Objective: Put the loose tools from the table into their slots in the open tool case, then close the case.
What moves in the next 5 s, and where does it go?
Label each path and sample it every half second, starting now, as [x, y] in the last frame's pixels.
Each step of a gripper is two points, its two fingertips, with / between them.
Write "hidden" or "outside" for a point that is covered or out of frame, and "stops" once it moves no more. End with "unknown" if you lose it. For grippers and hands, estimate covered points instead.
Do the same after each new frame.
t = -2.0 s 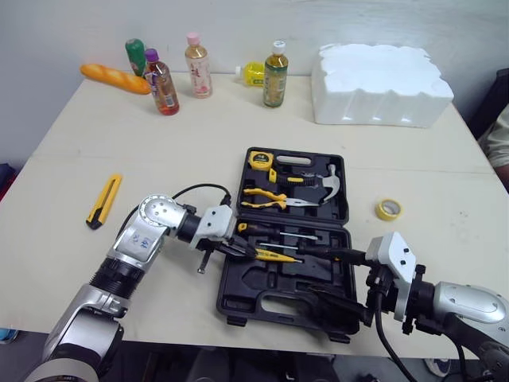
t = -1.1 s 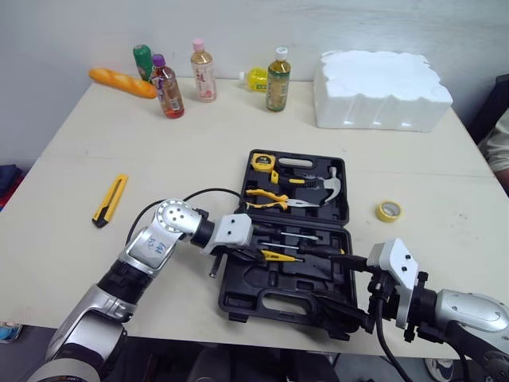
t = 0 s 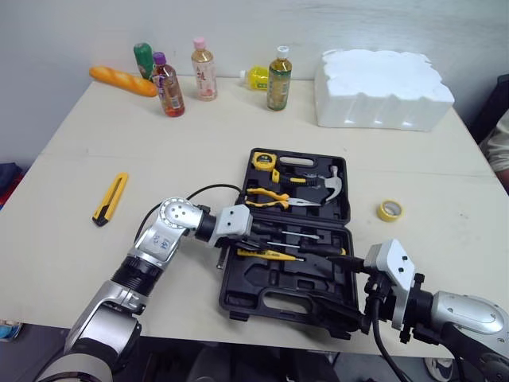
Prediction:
yellow utility knife: [110, 199] [106, 201] [102, 203] [102, 203] [119, 196] [136, 188] [192, 213] [284, 273] stops
left gripper: [269, 246]/[265, 250] [248, 213]/[247, 246] [94, 244]/[118, 254] [49, 245]/[80, 250] [84, 223]/[106, 231] [118, 200]/[132, 211] [182, 211]/[186, 227] [269, 259]/[263, 283] [274, 264]/[265, 286] [288, 263]/[282, 276] [266, 260]/[264, 268]
right gripper: [325, 258]/[309, 295] [360, 244]/[342, 277] [468, 236]/[437, 255] [480, 228]/[447, 244] [413, 219]/[391, 249] [347, 210]/[336, 253] [318, 227]/[312, 277] [343, 273]/[333, 319] [350, 275]/[334, 316] [340, 267]/[325, 309] [360, 260]/[340, 298]

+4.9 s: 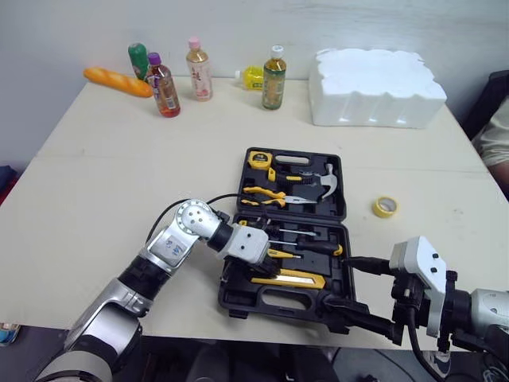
yellow tape roll: [385, 207] [384, 207] [381, 206] [377, 202] [376, 200] [376, 202] [368, 208] [322, 306] [327, 302] stops
left gripper: [281, 271]/[277, 275] [206, 220]/[213, 241] [207, 191]/[212, 224] [258, 176]/[254, 220] [289, 169]/[282, 221] [289, 180]/[283, 231] [283, 197]/[277, 247] [278, 251]/[263, 302] [282, 252]/[263, 303] [280, 251]/[262, 301] [278, 249]/[260, 300]
right gripper: [340, 261]/[323, 302] [437, 254]/[409, 281] [452, 235]/[428, 260] [414, 208]/[404, 238] [385, 194]/[386, 227] [375, 200]/[375, 226] [369, 207]/[365, 220] [326, 310]/[321, 325] [330, 304]/[323, 321] [324, 301]/[319, 313] [318, 298]/[316, 305]

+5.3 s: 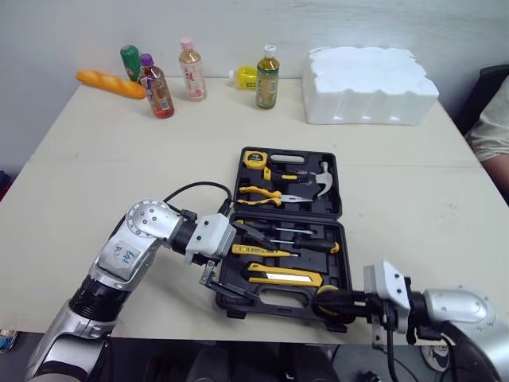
yellow voltage tester pen: [264, 251] [263, 252] [262, 253] [261, 254] [260, 253] [260, 252] [257, 252] [252, 252] [255, 252] stops
yellow utility knife: [282, 275] [281, 276] [281, 277] [280, 278] [280, 277] [279, 276] [276, 275] [272, 275] [276, 275] stops
black tool case: [285, 238] [285, 239] [284, 240] [283, 240] [283, 239] [283, 237] [280, 236] [275, 236] [279, 236] stops
left gripper: [277, 248]/[259, 298] [274, 248]/[257, 297] [271, 247]/[255, 296] [266, 244]/[251, 289] [251, 231]/[242, 260] [237, 217]/[233, 230] [217, 212]/[217, 219] [194, 213]/[196, 222] [198, 191]/[215, 201] [214, 189]/[237, 196] [220, 188]/[243, 195]
right gripper: [314, 296]/[313, 301] [313, 298]/[312, 303] [312, 301]/[311, 306] [313, 296]/[312, 301] [322, 263]/[321, 268] [330, 230]/[330, 235] [340, 220]/[339, 225] [350, 224]/[347, 230] [356, 195]/[335, 208] [348, 186]/[320, 195] [346, 192]/[319, 198]

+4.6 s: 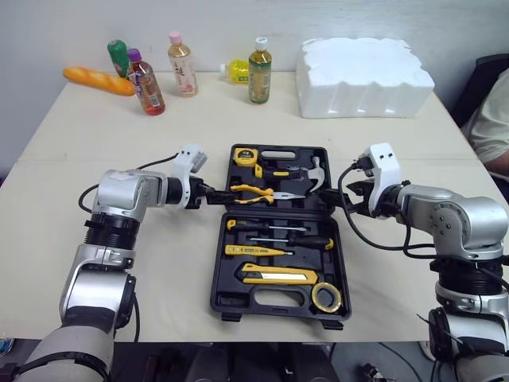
yellow voltage tester pen: [256, 251] [256, 251] [261, 254] [266, 256] [271, 258] [269, 258] [267, 259] [261, 251] [252, 237] [247, 229] hidden
yellow utility knife: [277, 275] [277, 275] [282, 277] [287, 279] [293, 280] [290, 280] [288, 281] [281, 272] [271, 258] [265, 250] hidden
yellow tape roll: [326, 298] [327, 297] [333, 298] [339, 298] [344, 299] [342, 300] [340, 301] [331, 293] [316, 280] [308, 272] hidden
black tool case: [280, 236] [280, 236] [285, 237] [289, 239] [294, 240] [292, 240] [290, 240] [284, 236] [276, 230] [270, 229] [270, 238]
left gripper: [218, 190]/[241, 197] [221, 188]/[243, 195] [226, 190]/[244, 196] [232, 192]/[244, 198] [237, 194]/[244, 199] [238, 196]/[245, 201] [238, 197]/[245, 202] [233, 193]/[240, 201] [224, 185]/[232, 198] [204, 183]/[212, 200] [169, 190]/[176, 207]
right gripper: [345, 185]/[317, 193] [347, 194]/[320, 200] [341, 194]/[321, 201] [336, 195]/[322, 202] [331, 195]/[324, 203] [330, 196]/[322, 204] [328, 196]/[321, 204] [332, 196]/[321, 207] [339, 194]/[322, 211] [352, 212]/[335, 235] [376, 260]/[366, 287]

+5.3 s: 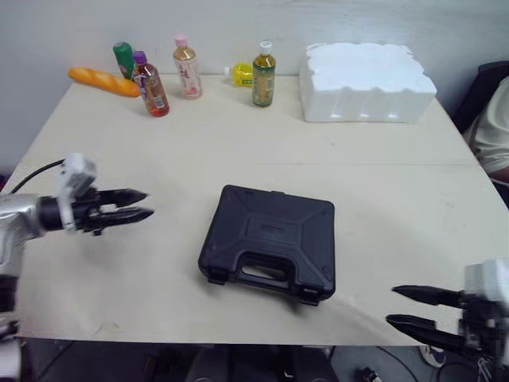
black tool case: [270, 243] [271, 241] [276, 244] [282, 248] [288, 250] [293, 252] [295, 253] [290, 252] [285, 252] [283, 252] [290, 254]
left gripper: [149, 195]/[154, 212] [222, 179]/[222, 182] [240, 181]/[240, 185] [246, 189]/[246, 193] [266, 190]/[266, 195] [287, 192]/[286, 197] [305, 197]/[304, 202] [320, 208]/[318, 212] [336, 218]/[333, 222] [326, 226]/[323, 229] [295, 262]/[290, 267]
right gripper: [391, 289]/[385, 318] [339, 302]/[338, 308] [340, 292]/[339, 297] [352, 282]/[352, 286] [360, 270]/[360, 274] [368, 258]/[368, 262] [370, 249]/[370, 252] [362, 243]/[362, 247] [354, 238]/[354, 241] [349, 255]/[349, 259] [341, 318]/[341, 323]

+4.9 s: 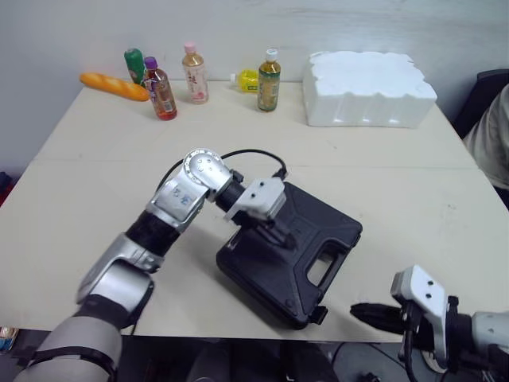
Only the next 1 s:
left gripper: [296, 241]/[291, 246] [292, 283]/[287, 286] [287, 252]/[279, 268]
right gripper: [350, 307]/[350, 312] [315, 317]/[315, 321] [344, 285]/[338, 301]

